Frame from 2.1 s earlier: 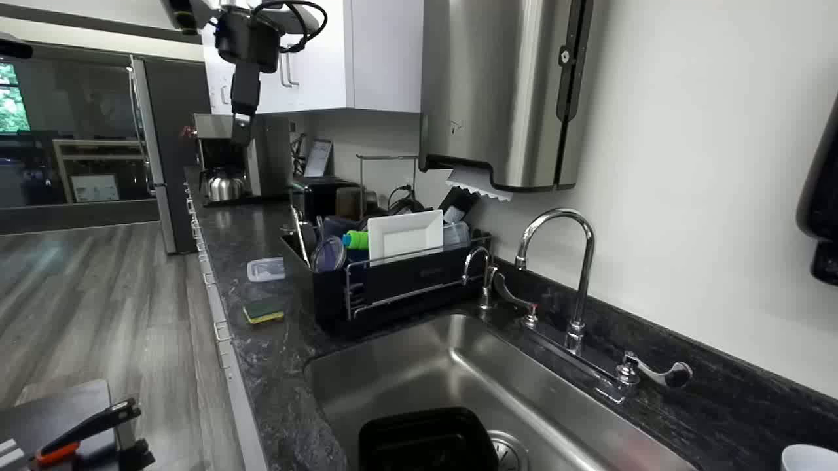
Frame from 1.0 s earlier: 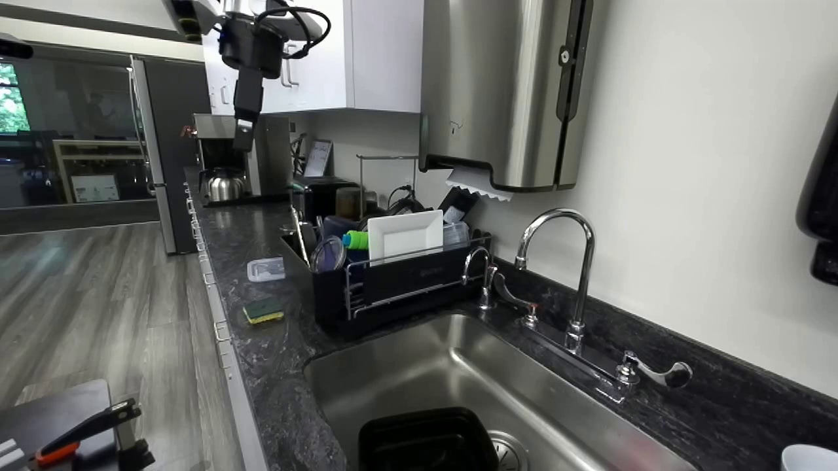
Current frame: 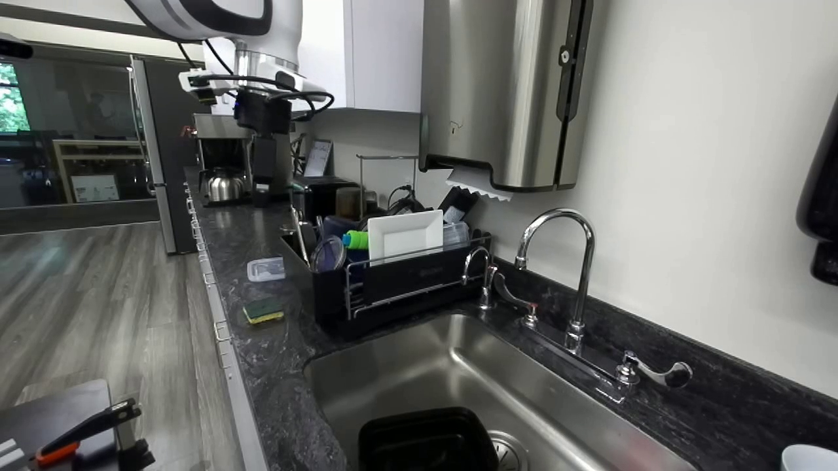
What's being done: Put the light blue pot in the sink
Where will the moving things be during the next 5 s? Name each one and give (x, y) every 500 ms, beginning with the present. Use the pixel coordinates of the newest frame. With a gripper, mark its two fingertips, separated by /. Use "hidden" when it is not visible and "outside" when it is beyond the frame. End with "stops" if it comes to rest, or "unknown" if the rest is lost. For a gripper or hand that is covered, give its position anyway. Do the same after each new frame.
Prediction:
gripper: (265, 207)/(261, 197) (275, 221)/(268, 209) (294, 223)/(285, 210) (316, 229)/(303, 218) (328, 229)/(314, 219) (343, 231)/(329, 221) (350, 237)/(336, 226) stops

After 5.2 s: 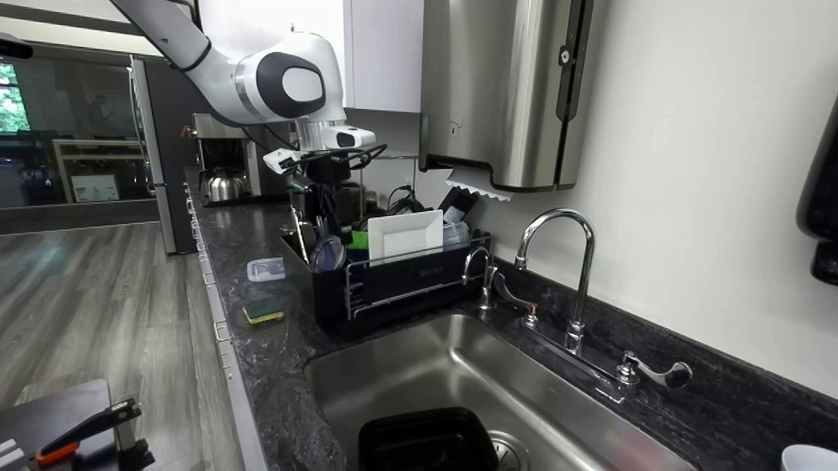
light blue pot with green handle: (390, 246) (390, 246) (390, 246) (390, 246) (390, 244) (390, 242) (390, 236) (391, 230) (392, 221) (392, 202) (377, 193)
gripper: (349, 242)/(336, 231) (349, 242)/(336, 231) (349, 242)/(335, 231) (348, 239)/(334, 229) (361, 246)/(344, 236) (363, 249)/(351, 242) (360, 242)/(354, 238) (361, 240)/(356, 237) (366, 227)/(360, 225) (364, 213)/(359, 211) (348, 200)/(342, 199)

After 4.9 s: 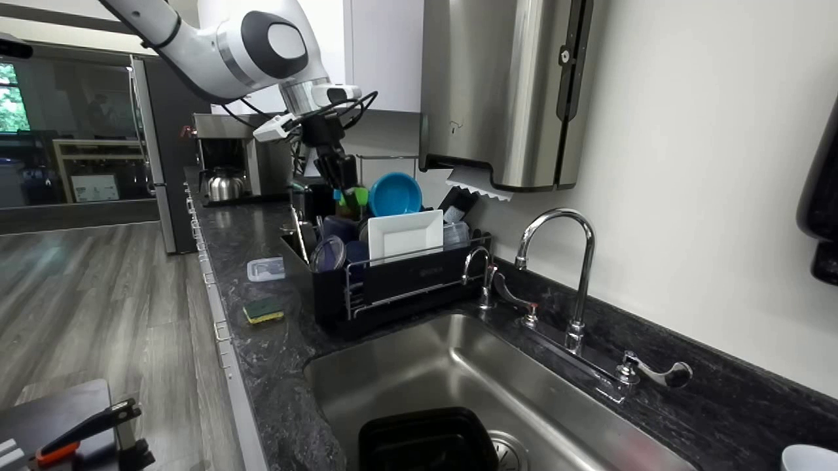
light blue pot with green handle: (384, 196) (360, 185) (339, 178) (333, 181) (343, 187) (356, 191) (373, 200) (392, 229) (400, 279) (402, 313) (401, 311)
gripper: (353, 204)/(347, 203) (329, 188)/(323, 188) (307, 176)/(300, 177) (300, 177)/(293, 178) (311, 183)/(304, 183) (320, 185)/(313, 185) (333, 191)/(326, 190) (350, 216)/(344, 216) (351, 269)/(345, 267) (360, 305)/(355, 301) (361, 299)/(355, 294)

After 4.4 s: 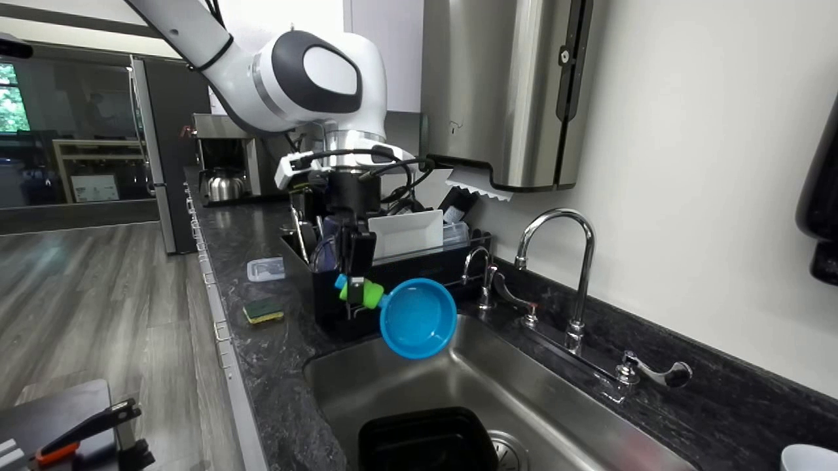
light blue pot with green handle: (402, 314) (401, 311) (404, 312) (431, 337) (449, 365) (466, 388) (482, 395) (481, 402) (485, 426) (489, 450) (492, 470)
gripper: (357, 301)/(353, 298) (361, 300)/(355, 295) (370, 306)/(363, 300) (397, 330)/(389, 325) (410, 357)/(402, 351) (422, 377)/(414, 371) (431, 377)/(426, 371) (424, 380)/(423, 375) (428, 405)/(428, 399) (437, 434)/(438, 429) (430, 446)/(432, 442)

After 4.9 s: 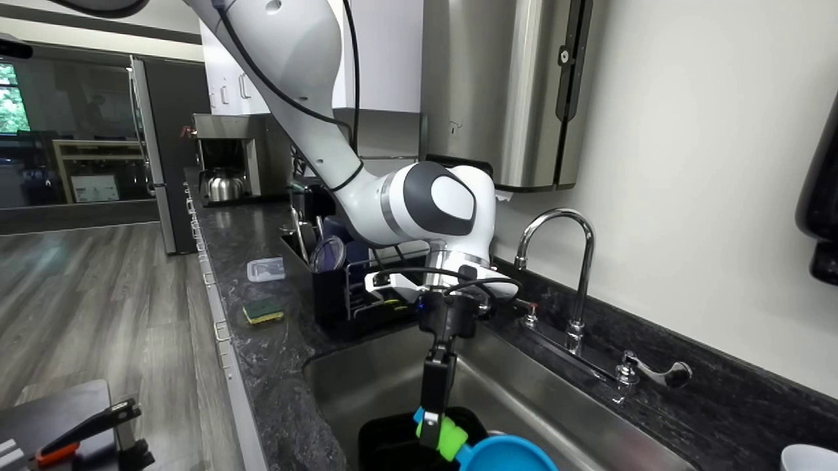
light blue pot with green handle: (492, 470) hidden hidden (461, 470) (461, 470) hidden hidden hidden hidden hidden hidden
gripper: (432, 445)/(433, 440) (425, 458)/(427, 453) outside/(422, 466) outside outside outside outside outside outside outside outside

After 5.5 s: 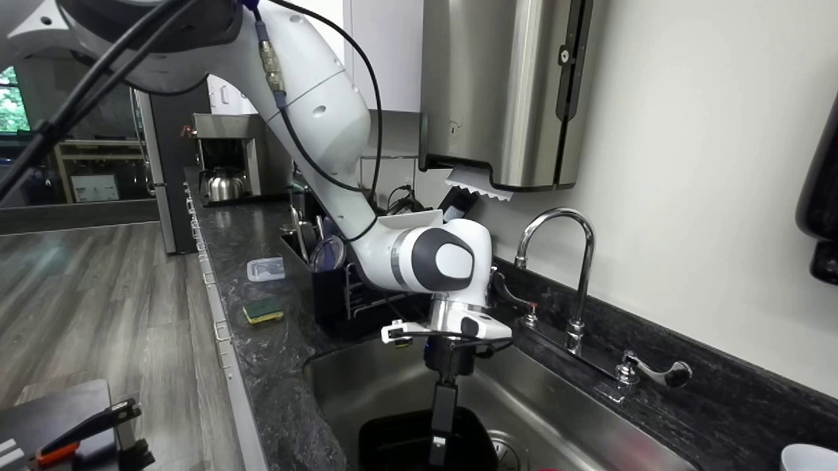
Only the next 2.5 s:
gripper: (439, 464)/(440, 442) (438, 386)/(431, 362) (431, 365)/(415, 338) (427, 335)/(400, 310) (401, 292)/(372, 271) (354, 237)/(326, 224)

